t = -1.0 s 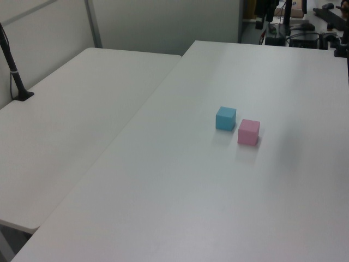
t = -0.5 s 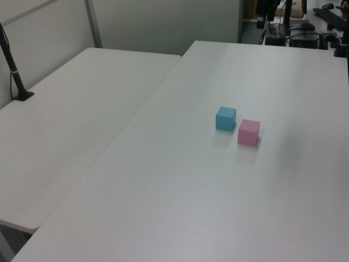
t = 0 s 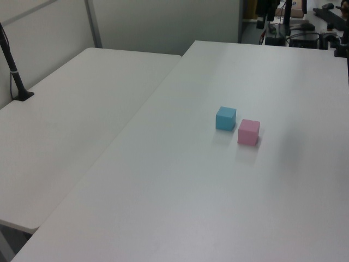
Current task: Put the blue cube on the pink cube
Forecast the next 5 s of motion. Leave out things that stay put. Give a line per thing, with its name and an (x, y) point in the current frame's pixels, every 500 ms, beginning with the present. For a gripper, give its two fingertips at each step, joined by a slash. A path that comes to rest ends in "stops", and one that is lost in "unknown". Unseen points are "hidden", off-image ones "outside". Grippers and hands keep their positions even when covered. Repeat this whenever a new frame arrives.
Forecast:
blue cube: (226, 118) (226, 118) (226, 118) (226, 118) (226, 118) (226, 118) (226, 118) (226, 118) (226, 118) (226, 116) (226, 109)
gripper: (270, 21)/(261, 29) (270, 21)/(261, 29) (270, 22)/(261, 29) (270, 22)/(261, 29) (270, 23)/(261, 30) (270, 24)/(261, 31) (272, 37)/(266, 46) (254, 68)/(249, 78) (238, 95)/(230, 107) (230, 109)/(222, 122) (226, 107)/(221, 116)

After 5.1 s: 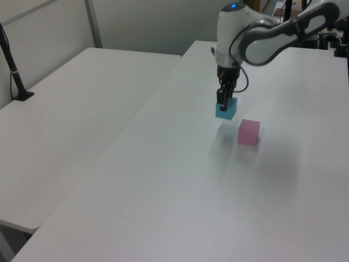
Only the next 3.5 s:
blue cube: (226, 108) (251, 100) (255, 106) (251, 113) (251, 117) stops
gripper: (229, 102)/(224, 110) (262, 89)/(259, 98) (254, 102)/(250, 111) (253, 105)/(249, 114) (253, 111)/(249, 121) (251, 99)/(244, 114) (275, 43)/(264, 56) (286, 21)/(278, 33)

